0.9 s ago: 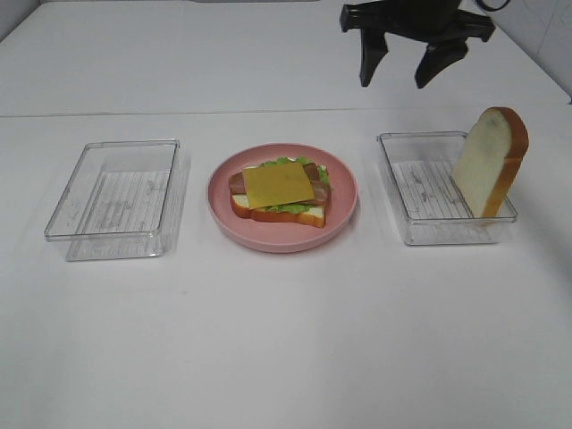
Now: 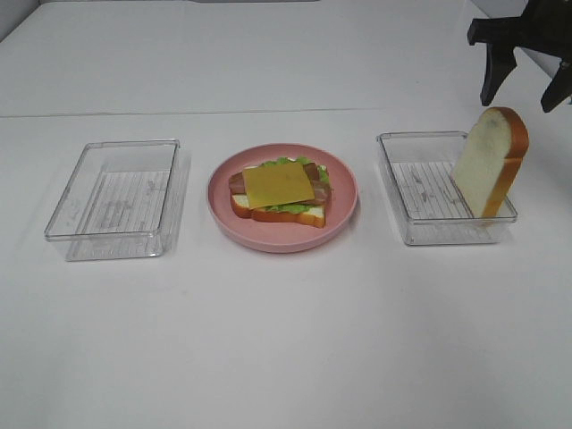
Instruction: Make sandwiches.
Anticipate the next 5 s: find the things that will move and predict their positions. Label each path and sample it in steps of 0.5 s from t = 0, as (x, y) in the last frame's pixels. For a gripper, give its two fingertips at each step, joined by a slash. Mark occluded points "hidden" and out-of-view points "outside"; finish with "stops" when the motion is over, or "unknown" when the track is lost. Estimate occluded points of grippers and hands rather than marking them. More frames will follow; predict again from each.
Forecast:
white bread slice: (491, 162) (491, 162) (485, 152) (427, 115) (360, 108) (312, 136) (264, 163) (268, 176) stops
black gripper: (485, 105)/(546, 112) (477, 138)/(532, 143) (486, 131)/(520, 123) (437, 92)/(468, 89) (375, 86)/(404, 88) (328, 117)/(355, 122) (281, 147)/(306, 156) (283, 148)/(326, 176) (328, 148)/(386, 163) (413, 137)/(486, 143) outside

